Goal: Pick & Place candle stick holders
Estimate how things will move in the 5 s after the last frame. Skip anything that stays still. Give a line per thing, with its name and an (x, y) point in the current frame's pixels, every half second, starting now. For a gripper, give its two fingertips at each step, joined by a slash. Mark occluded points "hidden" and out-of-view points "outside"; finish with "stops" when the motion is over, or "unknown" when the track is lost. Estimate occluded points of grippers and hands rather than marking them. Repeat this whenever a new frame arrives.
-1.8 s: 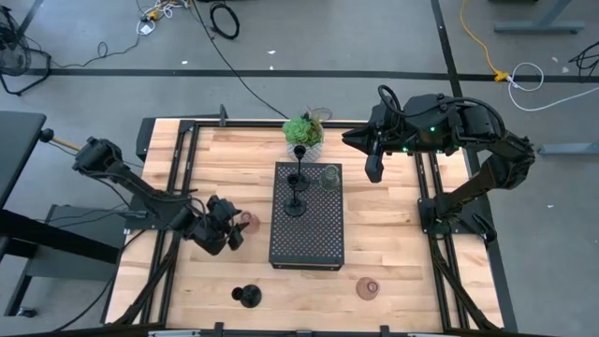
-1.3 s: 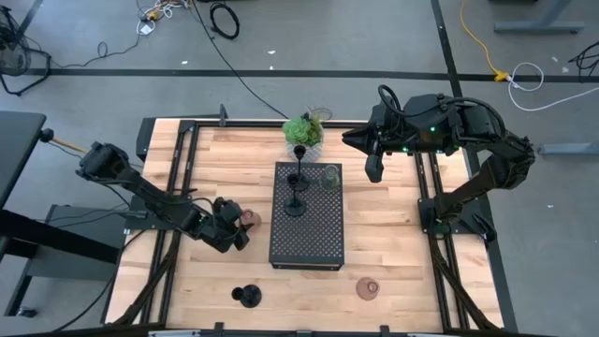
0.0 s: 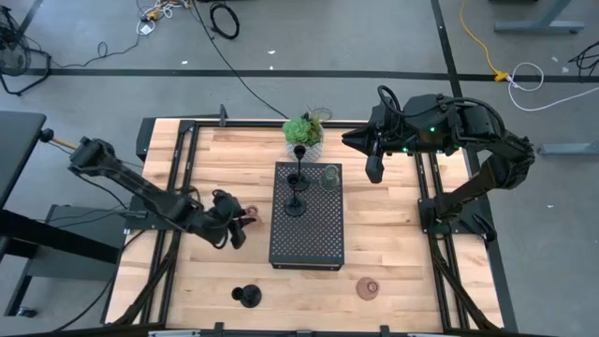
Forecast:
pink glass candle holder: (251, 218) (243, 196) (271, 189) (296, 195) (299, 189) (299, 185) (311, 179) (337, 180) (353, 208) (343, 206) (333, 205)
robot's left gripper: (252, 213)/(255, 218) (244, 188)/(245, 194) (267, 179)/(268, 188) (297, 181)/(298, 189) (300, 176)/(301, 184) (299, 175)/(301, 183) (297, 170)/(299, 184) (277, 157)/(279, 167) stops
robot's right gripper: (342, 141)/(343, 137) (325, 167)/(324, 163) (299, 186)/(297, 178) (299, 201)/(293, 179) (292, 195)/(288, 174) (285, 183)/(284, 172) (296, 172)/(296, 161) (332, 177)/(334, 165) (342, 201)/(346, 193) (330, 202)/(332, 195) (322, 194)/(324, 188)

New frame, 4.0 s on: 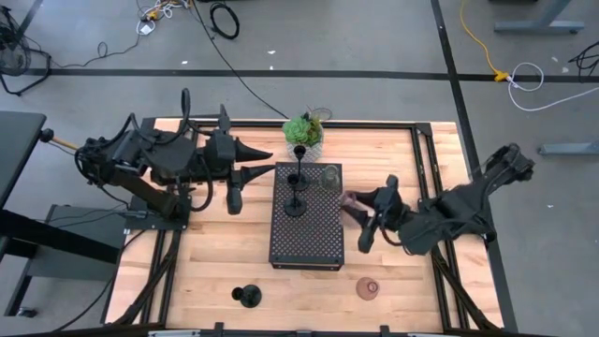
pink glass candle holder: (353, 208) (343, 206) (333, 205) (326, 204) (324, 205) stops
robot's left gripper: (272, 157)/(274, 166) (273, 159)/(274, 168) (273, 159)/(274, 168) (273, 159)/(274, 168) (273, 159)/(274, 168) (273, 159)/(274, 168) (262, 180)/(264, 188) (266, 210)/(266, 218) (266, 227)/(266, 236) stops
robot's right gripper: (342, 201)/(346, 193) (330, 202)/(332, 195) (322, 194)/(324, 188) (318, 197)/(320, 191) (319, 200)/(323, 188) (330, 200)/(332, 192) (352, 233)/(351, 228) (373, 272)/(371, 267) (382, 300)/(381, 295) (378, 301)/(378, 296) (371, 300)/(371, 295)

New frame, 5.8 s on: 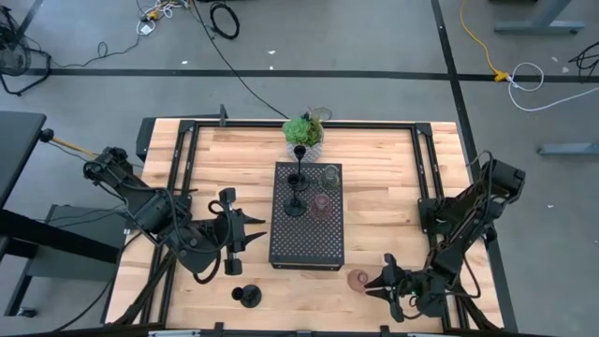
pink glass candle holder: (358, 280) (358, 280) (358, 280) (358, 280) (358, 280) (362, 279) (362, 265) (350, 253) (330, 247) stops
robot's right gripper: (364, 293)/(364, 287) (373, 301)/(373, 298) (371, 299)/(372, 286) (361, 287)/(363, 269) (351, 289)/(352, 272) (349, 284)/(350, 275) (355, 271)/(356, 260) (326, 244)/(328, 234) (313, 247)/(315, 237) stops

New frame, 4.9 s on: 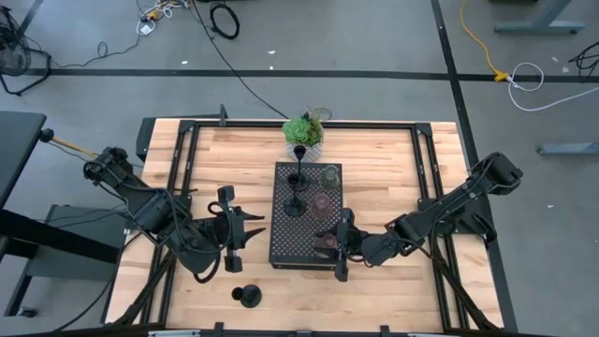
black candlestick holder: (247, 296) (247, 296) (247, 296) (247, 296) (247, 296) (247, 296) (250, 294) (256, 280) (285, 233) (295, 235) (294, 234)
robot's left gripper: (264, 218)/(265, 227) (264, 218)/(265, 227) (264, 218)/(265, 227) (246, 241)/(245, 250) (227, 297)/(226, 304) (247, 286)/(249, 298) (259, 291)/(259, 292) (265, 297)/(265, 297) (294, 235)/(294, 235) (305, 235)/(305, 236) (305, 230)/(305, 231)
robot's right gripper: (313, 247)/(315, 236) (312, 242)/(314, 230) (307, 235)/(310, 223) (313, 227)/(315, 216) (321, 223)/(323, 212) stops

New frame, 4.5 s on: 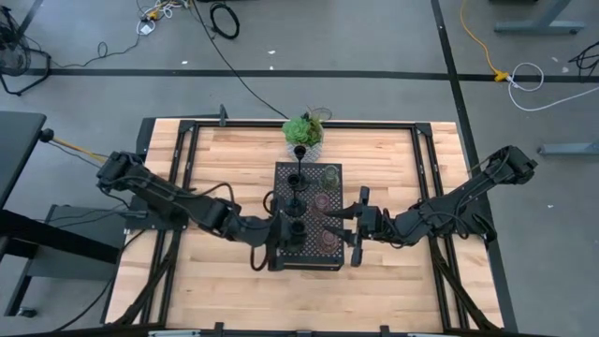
robot's left gripper: (305, 235)/(305, 236) (305, 230)/(305, 231) (304, 228)/(304, 231) (302, 223)/(303, 234) (286, 214)/(286, 226) (226, 176)/(229, 187) (224, 191)/(227, 200) (229, 205)/(231, 215) (228, 226)/(227, 236) (233, 198)/(231, 206) (232, 177)/(233, 183)
robot's right gripper: (322, 225)/(324, 213) (322, 225)/(324, 213) (322, 225)/(324, 213) (322, 225)/(324, 213) (322, 224)/(325, 213) (357, 191)/(361, 182) (374, 196)/(377, 189) (371, 207)/(372, 200) (370, 229)/(369, 222) (371, 208)/(371, 201) (380, 184)/(380, 179)

